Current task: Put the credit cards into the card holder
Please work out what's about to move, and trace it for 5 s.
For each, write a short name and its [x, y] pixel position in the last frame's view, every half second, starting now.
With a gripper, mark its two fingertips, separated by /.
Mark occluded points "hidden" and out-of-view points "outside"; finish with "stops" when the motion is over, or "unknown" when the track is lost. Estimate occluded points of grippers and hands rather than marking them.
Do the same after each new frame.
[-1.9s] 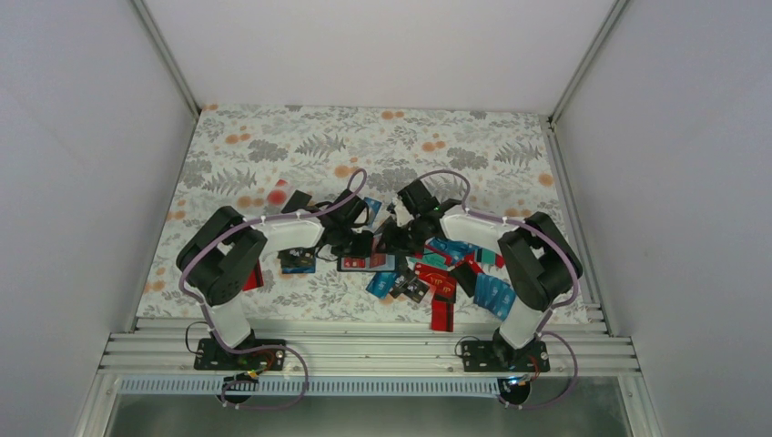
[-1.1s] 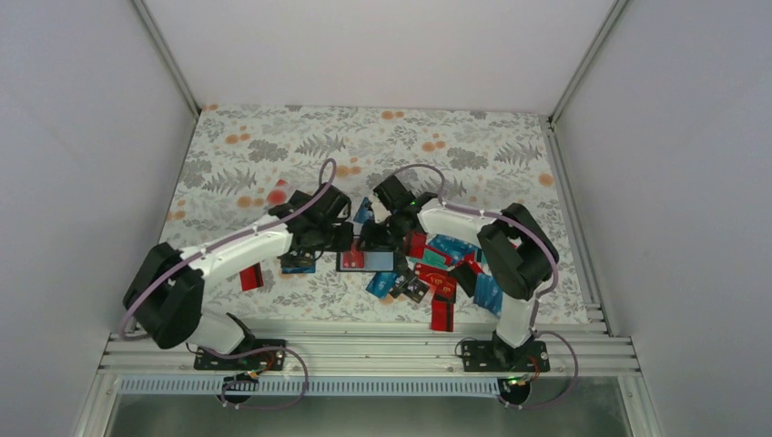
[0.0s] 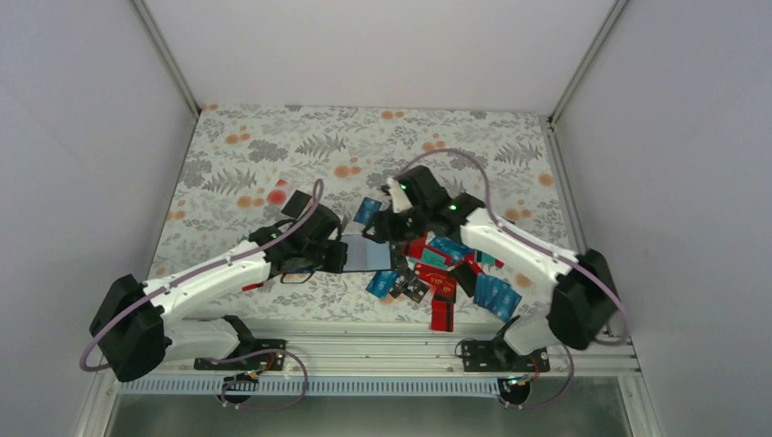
red card with black stripe: [443, 313] [443, 313] [443, 313] [443, 313] hidden [398, 246] [370, 216] [368, 211] [370, 206] [375, 199] [383, 194]
red card with gold print: [434, 278] [434, 278] [432, 276] hidden hidden [428, 262] stops
robot's left gripper: [345, 259]/[345, 259] [391, 279]/[392, 280] [390, 277]/[391, 277] [390, 277]/[391, 277] [388, 277]/[389, 277] [361, 221]/[371, 222] [353, 203]/[365, 203] [361, 208]/[362, 208] [362, 205]/[362, 205] [367, 191]/[367, 191] [372, 188]/[373, 188]
robot's right gripper: [364, 233]/[382, 232] [418, 288]/[448, 291] [426, 319]/[462, 322] [424, 326]/[456, 330] [433, 324]/[452, 326] [387, 265]/[406, 266] [360, 234]/[378, 231] [357, 231]/[375, 226] [358, 220]/[389, 213] [389, 203]/[400, 201] [395, 202]/[396, 198]

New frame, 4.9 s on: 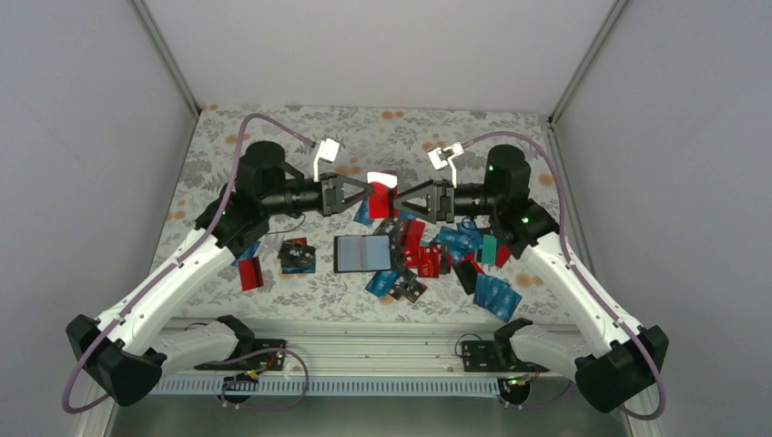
red card with black stripe: [382, 194] [384, 194] [385, 218] [384, 241] [374, 250] [369, 253] [365, 253] [361, 252] [356, 253] [351, 253] [347, 255]
robot's left gripper: [371, 189]/[372, 189] [373, 188]/[373, 188] [356, 210]/[367, 211] [331, 229]/[345, 229] [323, 241]/[334, 241] [326, 244]/[336, 244] [330, 247]/[339, 247] [333, 247]/[340, 247] [334, 249]/[340, 249] [332, 254]/[339, 253] [331, 258]/[339, 257]
robot's right gripper: [395, 203]/[396, 199] [393, 199]/[393, 198] [392, 218]/[393, 218] [390, 247]/[391, 247] [377, 252]/[377, 252] [373, 256]/[374, 257] [370, 254]/[371, 254] [367, 252]/[367, 253] [359, 253]/[360, 253] [357, 255]/[358, 256] [353, 257]/[353, 257]

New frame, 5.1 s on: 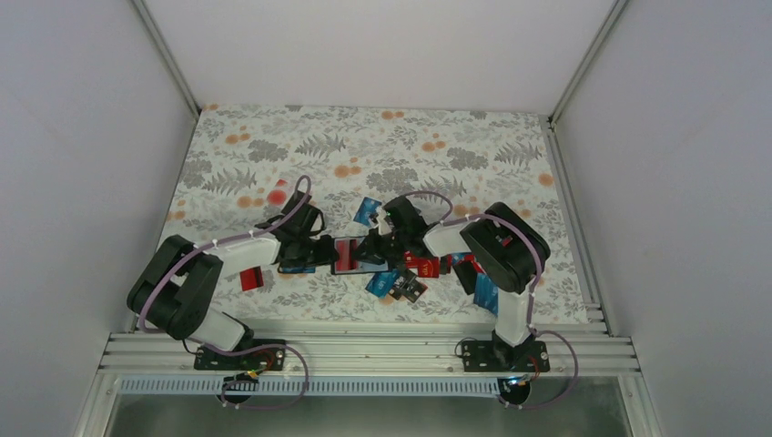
robot's left gripper: [332, 259]/[339, 257] [330, 259]/[337, 257] [324, 249]/[332, 248] [354, 237]/[361, 237] [357, 243]/[364, 244] [356, 249]/[363, 250] [356, 248]/[364, 249] [355, 249]/[362, 250] [355, 244]/[362, 245] [357, 239]/[365, 239] [349, 241]/[357, 242]
robot's right gripper: [352, 257]/[353, 258] [351, 255]/[356, 257] [357, 247]/[372, 250] [403, 249]/[427, 252] [417, 268]/[444, 271] [414, 267]/[441, 271] [411, 264]/[438, 269] [413, 266]/[434, 270] [412, 254]/[434, 258] [409, 262]/[436, 267] [415, 268]/[436, 273]

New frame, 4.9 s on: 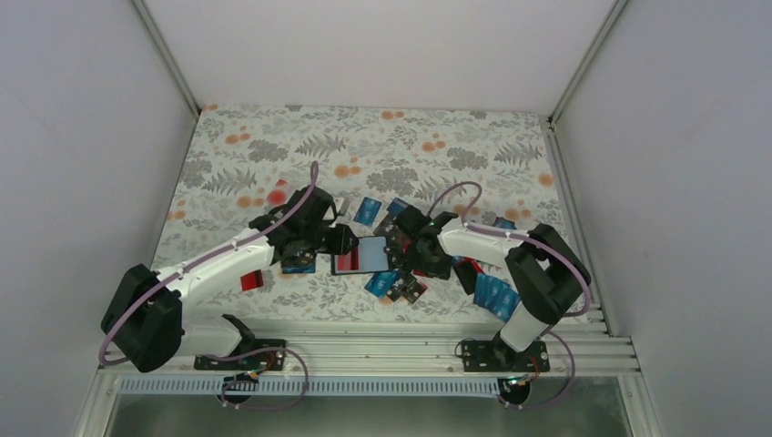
red card with gold print: [422, 262] [416, 253] [411, 243] [406, 234] [388, 228] [386, 228] [384, 227] [380, 227] [354, 238] [351, 240] [355, 246]
robot's left gripper: [350, 241]/[357, 242] [349, 241]/[356, 241] [350, 238]/[357, 239] [361, 227]/[369, 227] [371, 226]/[378, 226] [374, 229]/[381, 229] [380, 228]/[381, 228] [375, 227]/[376, 227] [348, 241]/[349, 241] [350, 238]/[350, 238] [354, 244]/[354, 244]
robot's right gripper: [412, 268]/[437, 273] [416, 268]/[436, 272] [414, 255]/[434, 259] [392, 243]/[410, 244] [380, 242]/[395, 242] [378, 242]/[393, 242] [378, 241]/[392, 240] [374, 240]/[401, 239] [377, 253]/[398, 252] [379, 261]/[392, 262] [388, 267]/[395, 268]

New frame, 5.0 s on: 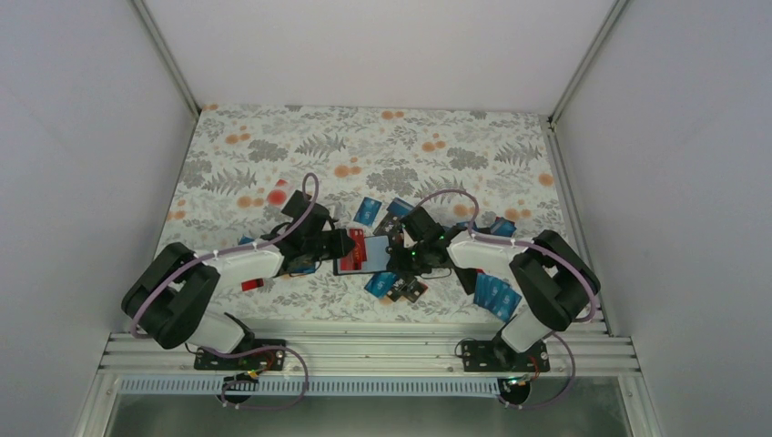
red card with gold print: [356, 246] [358, 249] [357, 250] [363, 251] [367, 252] stops
robot's left gripper: [354, 244]/[354, 244] [357, 246]/[357, 245] [355, 247]/[356, 247] [359, 249]/[359, 249] [364, 252]/[364, 252] [369, 251]/[369, 251] [372, 251]/[372, 251] [367, 253]/[371, 252] [355, 253]/[366, 252] [356, 251]/[356, 251] [359, 253]/[360, 253]
robot's right gripper: [388, 267]/[395, 268] [387, 267]/[393, 268] [387, 267]/[393, 268] [387, 268]/[393, 268] [388, 268]/[393, 268] [387, 268]/[393, 268] [387, 268]/[393, 269] [387, 264]/[398, 265] [379, 257]/[392, 257] [366, 255]/[379, 257] [370, 256]/[382, 258]

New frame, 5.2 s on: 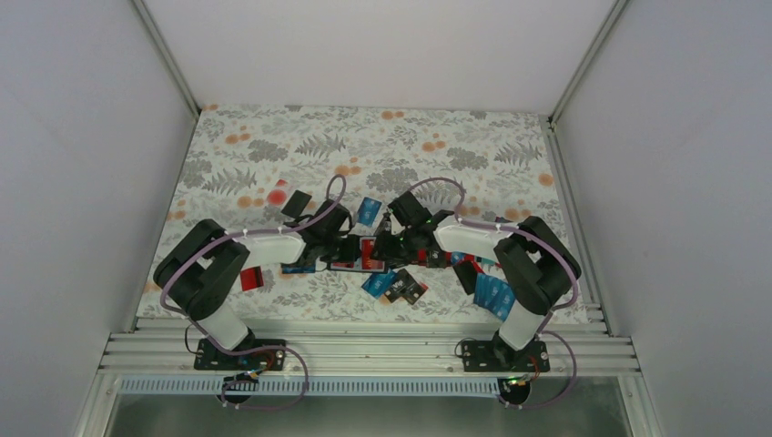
red card with gold print: [373, 254] [374, 254] [375, 254] [375, 254] [375, 254] hidden [353, 256] [346, 257] stops
robot's left gripper: [360, 254]/[360, 254] [362, 253]/[362, 253] [363, 253]/[364, 253] [364, 253]/[364, 253] [364, 253]/[364, 253] [362, 253]/[363, 253] [351, 245]/[351, 245] [322, 236]/[322, 236] [341, 242]/[342, 242] [374, 236]/[374, 236] [368, 240]/[369, 240]
robot's right gripper: [371, 256]/[384, 258] [373, 256]/[387, 258] [373, 256]/[387, 258] [373, 257]/[387, 258] [371, 256]/[385, 258] [360, 249]/[374, 250] [353, 247]/[366, 248] [327, 244]/[340, 245] [362, 230]/[381, 231] [412, 257]/[443, 259] [421, 262]/[450, 263]

